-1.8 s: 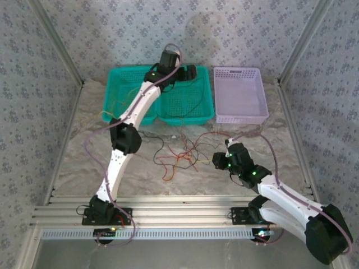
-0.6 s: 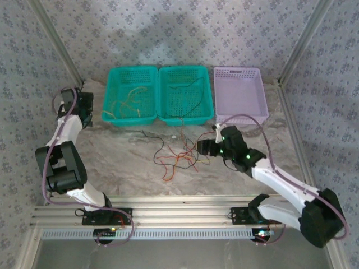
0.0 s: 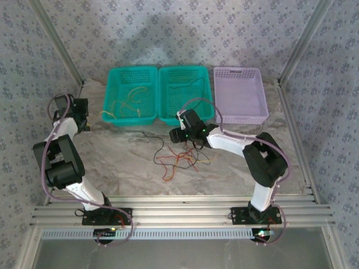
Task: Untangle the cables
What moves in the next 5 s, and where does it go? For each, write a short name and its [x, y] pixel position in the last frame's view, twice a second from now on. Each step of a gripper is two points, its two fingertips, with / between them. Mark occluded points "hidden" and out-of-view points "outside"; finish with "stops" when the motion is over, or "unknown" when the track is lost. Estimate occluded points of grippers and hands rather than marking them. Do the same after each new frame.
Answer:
yellow cable: [104, 114] [104, 114] [106, 113] [107, 113] [113, 107] [128, 98] [133, 98] [128, 101] [125, 100] [122, 100] [122, 101]
yellow cable: [182, 161] [183, 160] [183, 158] [182, 155] [184, 152] [186, 152] [187, 154] [187, 156] [188, 155] stops
red cable: [196, 139] [195, 140] [187, 137] [181, 134] [184, 130] [188, 130] [191, 133] [192, 134] [193, 132] [194, 129] [194, 129]
red cable: [167, 163] [168, 163] [167, 164] [166, 163] [170, 159] [172, 157] [174, 159] stops
red cable: [184, 155] [184, 155] [183, 152] [182, 149] [184, 148] [187, 148] [189, 150] stops
robot's left gripper: [87, 123]/[86, 104] [91, 126]/[90, 108] [99, 118]/[98, 103] [100, 114]/[100, 110] [96, 106]/[96, 106] [113, 72]/[113, 72] [127, 78]/[127, 78] [129, 96]/[130, 96] [131, 106]/[138, 103] [124, 94]/[141, 86] [113, 108]/[127, 96]
robot's right gripper: [173, 135]/[184, 131] [175, 132]/[175, 132] [171, 130]/[171, 130] [172, 125]/[172, 125] [177, 122]/[178, 122] [183, 124]/[183, 124] [186, 127]/[186, 127] [187, 128]/[187, 128] [187, 128]/[188, 128] [188, 124]/[188, 123] [187, 125]/[187, 125]

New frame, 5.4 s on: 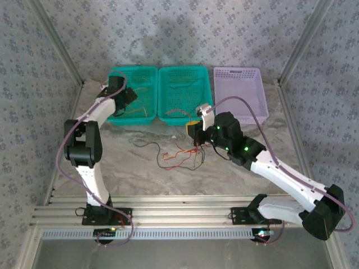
yellow cable: [190, 154] [190, 148] [192, 144] [193, 143] [191, 144] [191, 144] [192, 145] [192, 146] [191, 146] [184, 148] [177, 153]
red cable: [194, 130] [198, 124] [202, 119] [205, 117] [204, 119] [207, 120] [213, 121] [219, 121] [230, 122] [246, 122] [259, 114]
red cable: [177, 159] [175, 152] [178, 146] [180, 144] [178, 147] [177, 148] [176, 148] [174, 148] [166, 146] [154, 145] [148, 147]
red cable: [192, 150] [193, 145] [196, 140] [197, 139] [197, 140] [198, 141] [199, 143] [201, 145] [205, 147] [200, 153] [188, 162]
black cable: [171, 157] [171, 155] [173, 156] [175, 157] [175, 158] [176, 159] [178, 159] [180, 159] stops
thin black cable: [197, 151] [196, 147] [199, 143] [200, 142] [200, 143] [201, 145] [204, 148] [207, 150] [210, 160] [211, 169] [210, 169]
robot's left gripper: [118, 107]/[131, 96] [134, 99]/[149, 89] [152, 130]/[166, 121] [158, 136]/[169, 126] [165, 140]/[173, 131] [165, 147]/[172, 143] [168, 146]/[170, 145] [165, 148]/[165, 148] [147, 140]/[147, 140] [134, 141]/[134, 141] [119, 140]/[119, 140]
robot's right gripper: [187, 125]/[187, 125] [189, 118]/[189, 118] [200, 108]/[200, 108] [199, 107]/[200, 107] [199, 109]/[199, 109] [197, 110]/[197, 110] [195, 112]/[195, 112] [208, 108]/[209, 108] [244, 110]/[244, 110] [263, 110]/[263, 110] [272, 105]/[272, 105]

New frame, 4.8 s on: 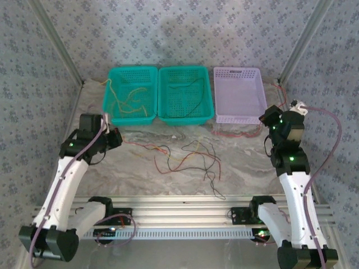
yellow cable: [177, 153] [177, 153] [177, 153] [177, 153] [177, 153] [177, 153] [177, 153] [176, 152] [173, 150] [171, 149] [175, 142]
red cable: [259, 120] [260, 104] [253, 80] [245, 92] [242, 99] stops
red cable: [146, 146] [150, 148] [150, 147] [150, 147] [150, 147] [151, 148] [152, 148] [155, 147] [154, 142] [153, 141] [155, 137]
robot's left gripper: [120, 138]/[120, 138] [124, 141]/[124, 141] [125, 140]/[125, 140] [125, 140]/[125, 140] [125, 140]/[125, 140] [125, 140]/[125, 140] [128, 141]/[128, 141] [130, 138]/[130, 138] [130, 136]/[130, 136] stops
robot's right gripper: [273, 107]/[273, 107] [276, 87]/[276, 87] [267, 57]/[267, 57] [251, 69]/[251, 69] [241, 89]/[241, 89] [237, 89]/[244, 91] [227, 69]/[237, 72] [178, 133]/[187, 130] [173, 163]/[181, 156] [166, 159]/[174, 152] [170, 154]/[170, 154]

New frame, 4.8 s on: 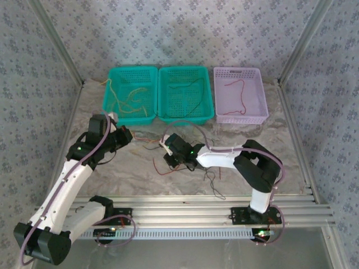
yellow cable: [171, 149] [182, 132] [194, 120] [203, 105] [198, 88] [185, 85] [182, 83] [179, 83] [175, 80] [170, 75] [170, 70]
red cable: [153, 141] [157, 132] [161, 124] [161, 128] [159, 145] [163, 154] stops
red cable: [188, 162] [201, 156] [212, 151] [215, 141] [206, 133] [197, 134] [197, 133] [202, 140] [203, 147] [200, 151] [198, 154]
thin black cable: [210, 169] [213, 170] [215, 170] [215, 159] [212, 146] [208, 143] [206, 142] [206, 141] [205, 138] [203, 134] [202, 132]
robot's left gripper: [130, 134]/[130, 134] [127, 134]/[127, 134] [127, 133]/[127, 133] [127, 134]/[127, 134] [131, 135]/[132, 135] [147, 132]/[147, 132] [168, 133]/[180, 132] [184, 143]/[195, 146] [183, 144]/[195, 150] [169, 138]/[183, 144] [183, 139]/[197, 145]
robot's right gripper: [167, 157]/[170, 154] [181, 144]/[181, 144] [207, 124]/[208, 124] [216, 107]/[216, 107] [211, 97]/[211, 97] [200, 91]/[200, 91] [196, 91]/[197, 91] [193, 91]/[193, 91] [192, 82]/[192, 82] [187, 76]/[187, 76] [179, 79]/[179, 79]

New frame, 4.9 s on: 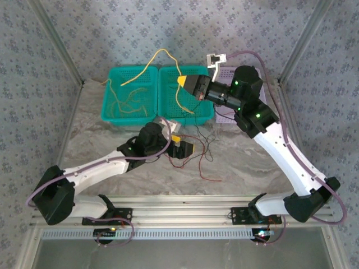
yellow cable: [166, 70] [184, 70] [201, 70] [222, 75] [231, 98] [244, 112] [243, 110] [237, 104] [232, 99] [224, 84] [192, 56]
thin black cable: [202, 132] [202, 131] [201, 130] [198, 130] [184, 123] [172, 116] [175, 110] [182, 103] [189, 97] [192, 102] [192, 102]
robot's left gripper: [180, 140]/[194, 146] [191, 131]/[204, 136] [201, 129]/[201, 129] [190, 128]/[190, 128] [176, 105]/[176, 105] [167, 77]/[167, 77] [175, 39]/[175, 39] [184, 44]/[184, 44] [188, 62]/[189, 62] [180, 72]/[194, 73] [138, 56]/[158, 55]
robot's right gripper: [180, 80]/[180, 80] [177, 81]/[177, 81] [184, 80]/[184, 80] [236, 80]/[236, 80] [250, 100]/[250, 100] [254, 113]/[254, 113] [252, 121]/[252, 121] [247, 118]/[247, 118] [242, 107]/[243, 107] [240, 91]/[240, 91] [204, 62]/[204, 62]

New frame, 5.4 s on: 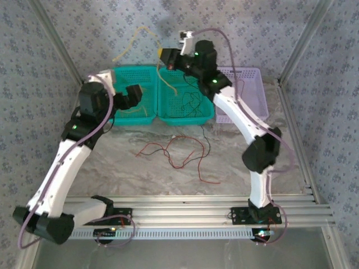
yellow cable: [149, 49] [125, 72] [126, 90] [122, 89] [113, 100] [123, 110] stops
robot's left gripper: [115, 90]/[136, 86] [89, 122]/[113, 116] [90, 125]/[114, 118] [91, 125]/[114, 118] [91, 125]/[115, 118] [89, 125]/[112, 118] [89, 139]/[99, 120] [81, 133]/[84, 114] [85, 125]/[86, 108] [91, 119]/[92, 110] [91, 105]/[91, 104]
robot's right gripper: [159, 51]/[159, 51] [132, 74]/[132, 74] [136, 90]/[137, 90] [137, 90]/[145, 91] [142, 89]/[153, 90] [137, 97]/[148, 96] [145, 100]/[155, 94] [163, 121]/[174, 113] [176, 129]/[188, 121] [177, 130]/[189, 122] [178, 132]/[189, 123]

